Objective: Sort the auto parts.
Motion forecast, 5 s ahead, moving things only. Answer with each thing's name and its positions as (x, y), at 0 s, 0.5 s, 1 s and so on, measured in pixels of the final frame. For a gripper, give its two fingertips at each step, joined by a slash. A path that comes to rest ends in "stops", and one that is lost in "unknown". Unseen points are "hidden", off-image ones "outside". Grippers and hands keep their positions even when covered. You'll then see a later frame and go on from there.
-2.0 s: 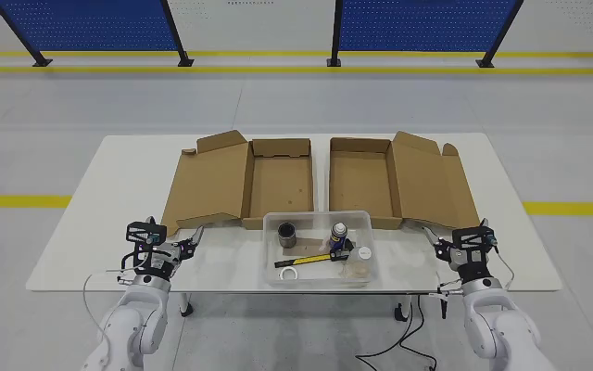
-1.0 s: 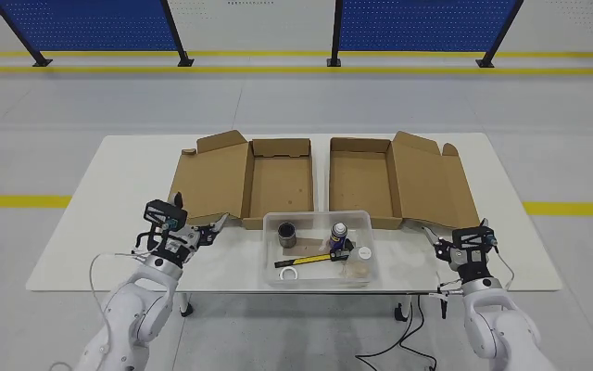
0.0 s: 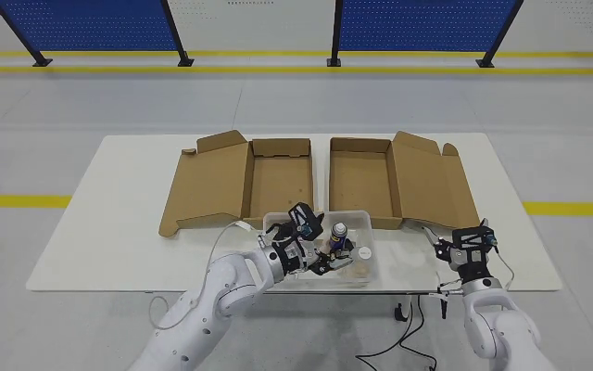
clear plastic bottle: (359, 263) (359, 263) (359, 263) (359, 263) (361, 263) (363, 262) (364, 260) (365, 259) (366, 257) (364, 254) (351, 247)
left gripper: (323, 214)/(353, 261) (335, 224)/(359, 269) (335, 224)/(359, 269) (351, 228)/(372, 272) (360, 230)/(381, 274) (365, 232)/(385, 275) (369, 234)/(389, 275) (370, 235)/(387, 270) (370, 236)/(386, 265) (369, 235)/(383, 259) (355, 225)/(371, 250)

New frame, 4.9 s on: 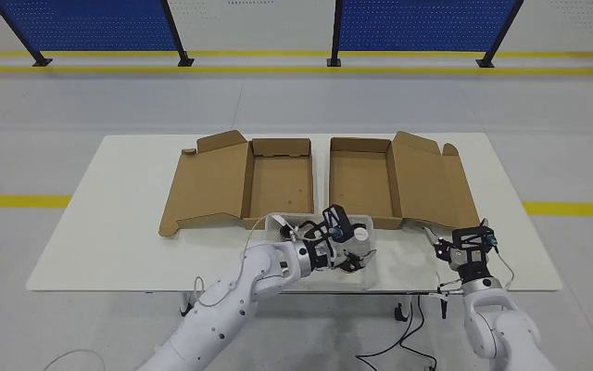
clear plastic bottle: (357, 247) (327, 246) (294, 224) (286, 186) (286, 173) (290, 170) (290, 173) (278, 164) (278, 173) (278, 182) (278, 185)
left gripper: (361, 225)/(376, 250) (331, 224)/(348, 247) (292, 198)/(312, 221) (278, 162)/(303, 180) (277, 154)/(300, 165) (283, 150)/(304, 161) (283, 152)/(304, 164) (268, 147)/(292, 154) (269, 156)/(293, 162) (261, 151)/(303, 158) (274, 147)/(320, 165)

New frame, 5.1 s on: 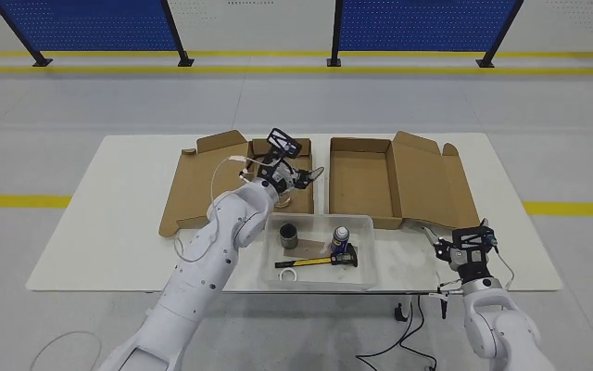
blue spray can: (340, 241) (340, 241) (340, 241) (340, 241) (340, 241) (340, 241) (342, 241) (342, 237) (335, 228) (334, 232) (332, 233)
left gripper: (280, 147)/(324, 168) (321, 184)/(354, 220) (334, 206)/(360, 243) (335, 210)/(358, 246) (337, 214)/(358, 248) (341, 223)/(354, 244) (343, 228)/(352, 242) (344, 226)/(353, 238) (336, 217)/(346, 229) (335, 223)/(346, 235) (334, 225)/(344, 238)

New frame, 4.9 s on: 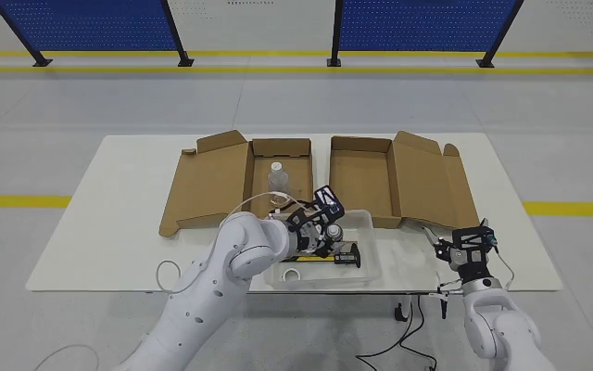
blue spray can: (334, 237) (327, 215) (313, 189) (309, 184) (306, 186) (303, 188) stops
left gripper: (335, 229)/(346, 243) (328, 207)/(339, 220) (313, 180)/(325, 190) (309, 174)/(320, 183) (306, 176)/(317, 185) (302, 180)/(313, 188) (301, 181)/(313, 190) (295, 178)/(314, 191) (292, 181)/(318, 198) (290, 184)/(322, 205) (288, 187)/(326, 212)

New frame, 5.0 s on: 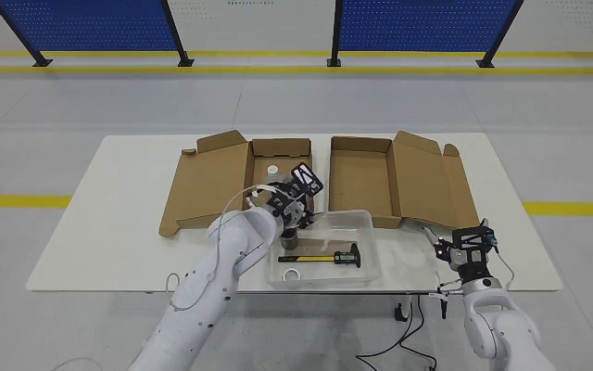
left gripper: (288, 187)/(326, 212) (291, 203)/(329, 230) (290, 212)/(330, 237) (285, 215)/(328, 236) (281, 219)/(319, 232) (283, 223)/(307, 232) (285, 227)/(296, 231) (287, 230)/(293, 232) (290, 231)/(296, 233) (295, 235)/(300, 237) (289, 233)/(296, 235)

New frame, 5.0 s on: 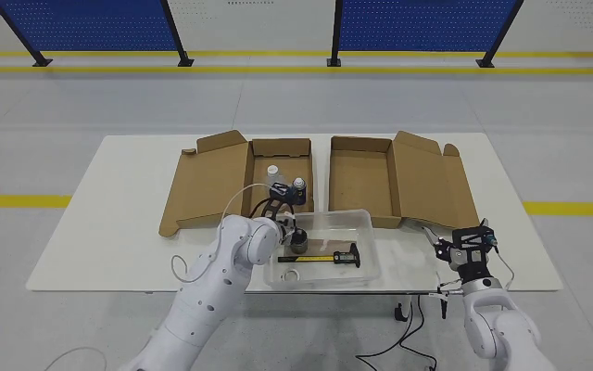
dark hollow metal cylinder: (298, 241) (298, 242) (304, 243) (309, 238) (302, 232) (295, 225) (285, 217) (259, 202) (259, 197) (260, 200) (260, 204)
left gripper: (289, 233)/(296, 235) (294, 237)/(300, 238) (297, 238)/(303, 240) (305, 233)/(309, 237) (298, 226)/(302, 230) (290, 220)/(295, 223) (280, 211)/(284, 215) (256, 196)/(260, 199) (257, 190)/(261, 194) (258, 194)/(263, 198) (258, 198)/(264, 201)

